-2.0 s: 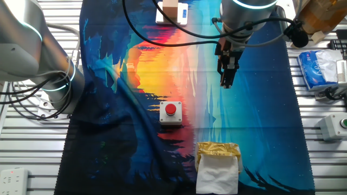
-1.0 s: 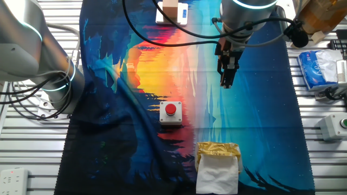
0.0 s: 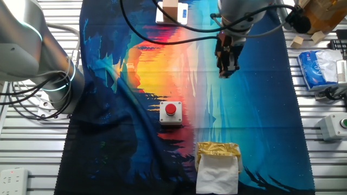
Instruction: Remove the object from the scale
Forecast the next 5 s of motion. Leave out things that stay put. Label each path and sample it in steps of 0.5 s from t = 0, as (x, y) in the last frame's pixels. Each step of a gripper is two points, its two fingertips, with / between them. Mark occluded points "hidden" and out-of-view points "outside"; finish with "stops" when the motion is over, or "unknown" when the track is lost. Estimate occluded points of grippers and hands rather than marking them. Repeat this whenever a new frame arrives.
gripper: (220, 63)/(223, 79) (221, 71)/(221, 73) stops

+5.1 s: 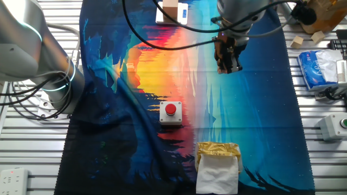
gripper: (221, 72)/(221, 72) (221, 72)/(221, 72) (222, 72)/(222, 72) (221, 72)/(221, 72) (214, 64)/(214, 64) (198, 42)/(198, 42) (191, 20)/(191, 21) (187, 2)/(187, 6) outside/(185, 4) outside/(179, 15) outside/(177, 20)

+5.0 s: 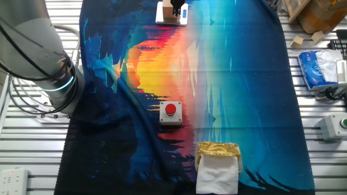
gripper: outside/(177, 20) outside/(177, 18) (179, 1)/(176, 16) outside/(176, 14) outside/(176, 15) outside/(177, 15) (179, 0)/(176, 15) (179, 2)/(176, 17) (180, 3)/(176, 17) (179, 6)/(177, 16) (178, 1)/(176, 12)

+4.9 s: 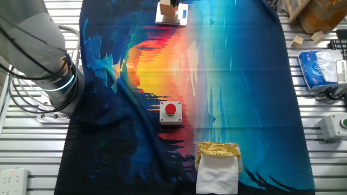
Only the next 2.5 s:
wooden block: (169, 6) (174, 15) (182, 25) (184, 30) (185, 33) (186, 37)
gripper: (179, 2)/(177, 12) (185, 7)/(183, 18) (192, 18)/(191, 30) (193, 27)/(192, 38) (193, 28)/(193, 41) (193, 22)/(194, 44)

